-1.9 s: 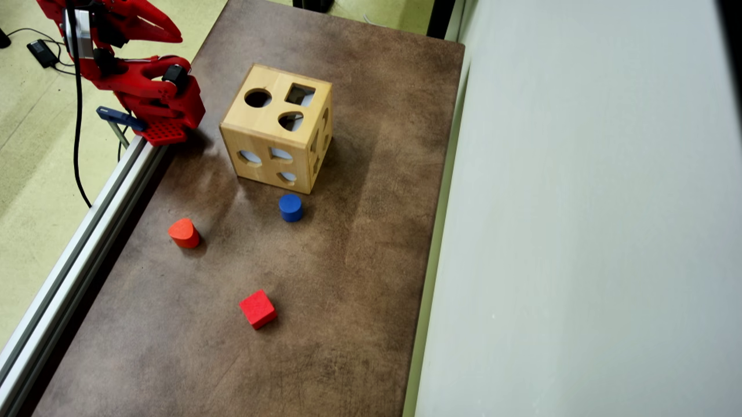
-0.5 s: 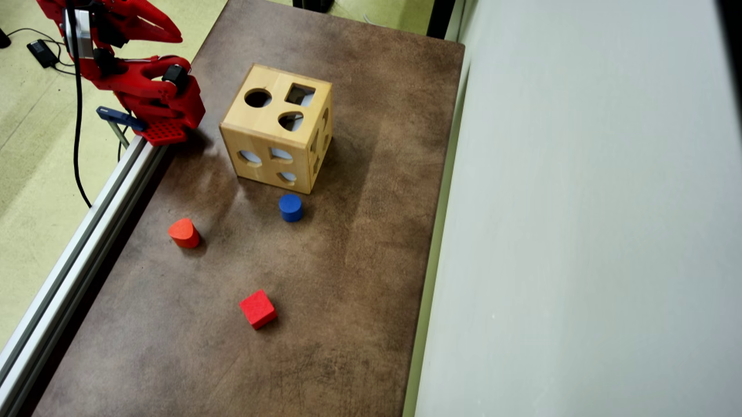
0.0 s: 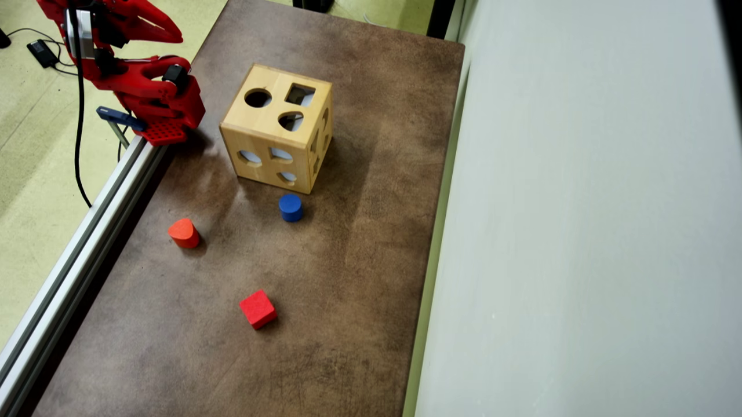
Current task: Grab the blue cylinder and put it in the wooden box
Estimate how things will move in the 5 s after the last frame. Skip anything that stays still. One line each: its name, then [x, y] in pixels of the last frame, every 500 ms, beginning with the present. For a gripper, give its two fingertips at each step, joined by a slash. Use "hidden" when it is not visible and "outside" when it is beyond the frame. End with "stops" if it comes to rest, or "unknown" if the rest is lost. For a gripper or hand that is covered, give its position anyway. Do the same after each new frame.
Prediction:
gripper: [193, 39]/[193, 39] [236, 62]/[236, 62] [267, 143]/[267, 144] [272, 180]/[271, 180] [276, 187]/[276, 188] [278, 189]/[274, 196] [275, 192]/[264, 208] [274, 190]/[260, 211] [270, 188]/[254, 209] [277, 201]/[261, 221] [278, 202]/[269, 213]

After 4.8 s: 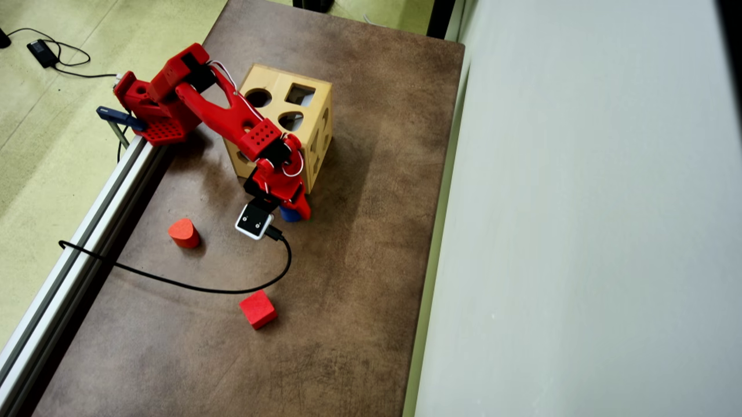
blue cylinder: [291, 207] [290, 206] [274, 160] [256, 106] [243, 91] [243, 82] [249, 75] [252, 81] [254, 85] [252, 90] [252, 93]
gripper: [278, 202]/[263, 221] [278, 202]/[269, 213] [280, 167]/[269, 179] [248, 95]/[240, 107] [234, 93]/[227, 105] [239, 82]/[234, 95] [242, 76]/[238, 88] [244, 81]/[240, 94] [244, 83]/[240, 96] [241, 94]/[235, 106] [241, 93]/[236, 106]

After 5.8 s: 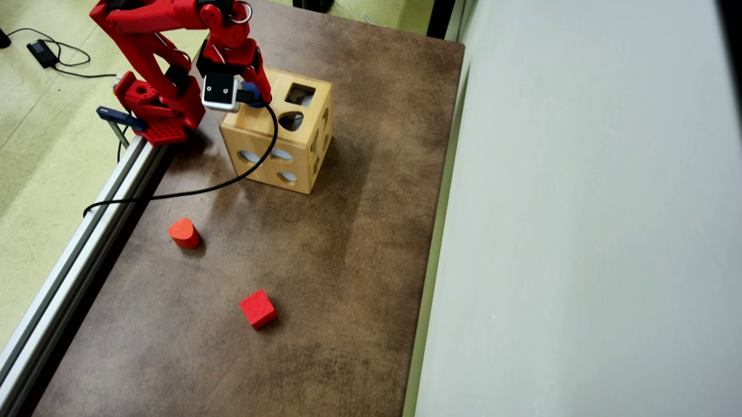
gripper: [240, 97]/[235, 109] [239, 96]/[229, 120] [229, 71]/[217, 95] [191, 39]/[176, 63] [188, 47]/[171, 65] [186, 47]/[185, 48] stops

